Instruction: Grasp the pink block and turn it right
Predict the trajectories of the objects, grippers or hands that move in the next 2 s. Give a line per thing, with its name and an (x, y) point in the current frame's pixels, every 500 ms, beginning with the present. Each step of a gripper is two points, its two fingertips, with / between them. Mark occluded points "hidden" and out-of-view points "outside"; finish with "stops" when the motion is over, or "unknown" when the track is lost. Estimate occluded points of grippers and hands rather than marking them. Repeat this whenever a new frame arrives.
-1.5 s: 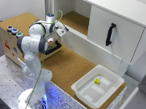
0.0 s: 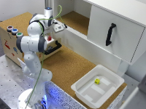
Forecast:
pink block: (50, 38) (48, 38) (48, 41) (47, 42) (48, 43)
gripper: (51, 35)/(48, 35) (50, 35)/(47, 35) (51, 39)/(48, 38) (49, 39)/(47, 38) (48, 38)/(43, 34)

